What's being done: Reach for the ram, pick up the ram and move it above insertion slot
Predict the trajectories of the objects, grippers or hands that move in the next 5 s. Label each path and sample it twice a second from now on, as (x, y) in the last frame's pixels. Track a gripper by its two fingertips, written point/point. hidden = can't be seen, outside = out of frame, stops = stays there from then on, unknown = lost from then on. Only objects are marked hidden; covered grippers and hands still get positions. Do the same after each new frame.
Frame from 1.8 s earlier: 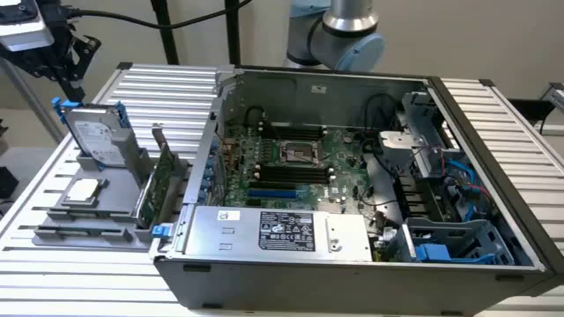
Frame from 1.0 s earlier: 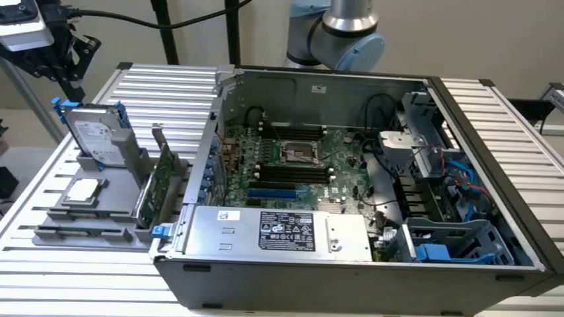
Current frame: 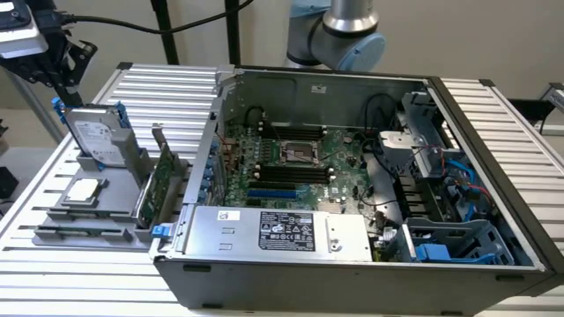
black two-finger gripper: (71, 107)/(79, 105) (64, 121)/(72, 118) (56, 133)/(64, 130) (50, 144)/(58, 141) (43, 154)/(51, 152) (41, 158)/(48, 156) stops

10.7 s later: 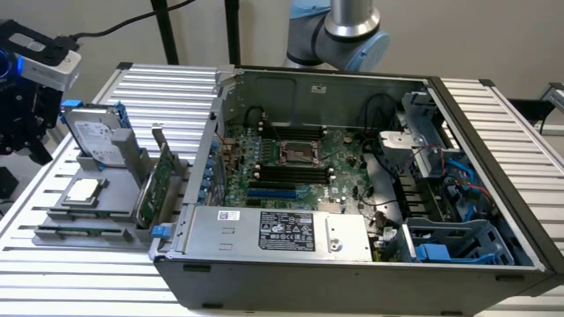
black two-finger gripper: (44, 165)/(50, 160) (46, 165)/(52, 160) (47, 166)/(54, 160) (49, 167)/(55, 161) (49, 169)/(57, 160) (49, 171)/(59, 159) (49, 173)/(62, 158) (52, 178)/(65, 162) (54, 183)/(66, 166) (55, 188)/(67, 171) (56, 191)/(68, 174)

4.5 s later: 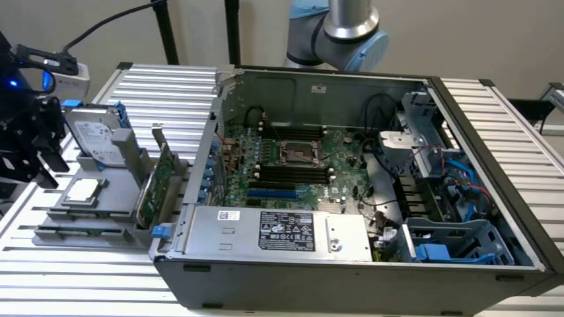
black two-finger gripper: (55, 188)/(67, 171) (56, 191)/(68, 174) (57, 194)/(69, 178) (58, 198)/(69, 181) (59, 202)/(70, 186) (61, 207)/(72, 191) (63, 212)/(73, 196) (67, 216)/(76, 201) (70, 220)/(79, 206) (73, 225)/(82, 210) (77, 232)/(86, 215)

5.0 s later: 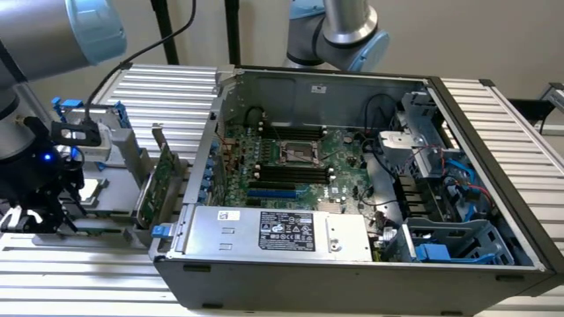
black two-finger gripper: (77, 232)/(86, 215) (81, 235)/(89, 218) (84, 237)/(91, 220) (86, 238)/(93, 221) (88, 238)/(95, 222) (90, 239)/(97, 223) (92, 235)/(96, 227) stops

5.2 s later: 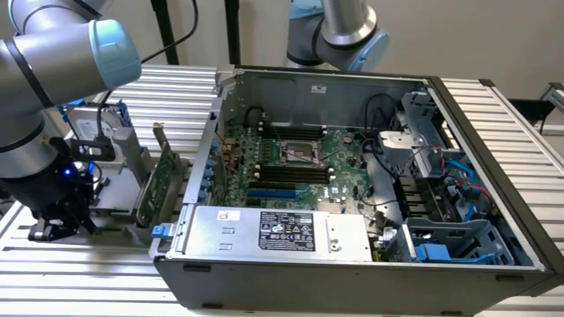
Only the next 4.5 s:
green RAM module: (82, 230) (82, 229) (80, 228) (78, 224) (74, 219) (70, 213) (67, 203) (69, 193) (70, 183) (74, 173)
black two-finger gripper: (93, 233)/(95, 230) (93, 233)/(95, 229) (91, 231)/(94, 227) (88, 227)/(90, 223) (83, 221)/(85, 217) (77, 214)/(79, 210) (75, 205)/(78, 201) (77, 196)/(80, 191) (79, 186)/(82, 181) (84, 174)/(86, 170)

